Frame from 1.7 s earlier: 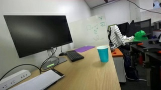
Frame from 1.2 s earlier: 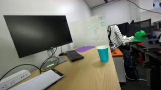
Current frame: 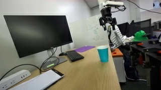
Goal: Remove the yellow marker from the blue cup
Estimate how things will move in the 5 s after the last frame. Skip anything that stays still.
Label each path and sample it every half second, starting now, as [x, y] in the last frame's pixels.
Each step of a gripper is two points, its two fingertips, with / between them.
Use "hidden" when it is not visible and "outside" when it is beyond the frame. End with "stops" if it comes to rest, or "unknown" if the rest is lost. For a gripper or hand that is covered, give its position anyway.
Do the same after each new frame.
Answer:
gripper: [114, 30]/[106, 30] [111, 39]/[105, 39] [107, 44]/[101, 44] [105, 48]/[100, 49] [104, 51]/[100, 52] [103, 52]/[101, 53] [101, 51]/[101, 51] [99, 45]/[99, 45] [105, 45]/[99, 46] [105, 48]/[101, 49] [104, 50]/[101, 50]

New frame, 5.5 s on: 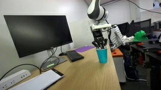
gripper: [104, 51]/[102, 52] [103, 52]/[102, 52] [101, 51]/[101, 51] [104, 50]/[99, 51] [106, 52]/[101, 53] [104, 53]/[102, 53] [103, 52]/[101, 53] [103, 51]/[97, 52] [102, 51]/[100, 52] [102, 51]/[101, 52] [102, 51]/[101, 53]

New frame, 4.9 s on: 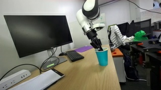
yellow marker: hidden [103, 57] [103, 56] [104, 56] [103, 56] [102, 54] [101, 46] [98, 39] [94, 35] [92, 42] [91, 46]
gripper: [102, 52]/[101, 53] [102, 51]/[102, 52] [104, 51]/[104, 52] [105, 52]/[105, 53] [105, 52]/[105, 53] [102, 51]/[102, 52] [101, 44]/[101, 44] [100, 31]/[99, 31] [95, 31]/[94, 31] [93, 42]/[92, 42] [92, 42]/[90, 43]

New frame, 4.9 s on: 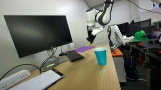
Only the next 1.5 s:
yellow marker: [91, 44] [92, 52] stops
gripper: [92, 43]/[91, 44] [96, 42]/[91, 45] [95, 34]/[90, 37] [97, 27]/[92, 30]

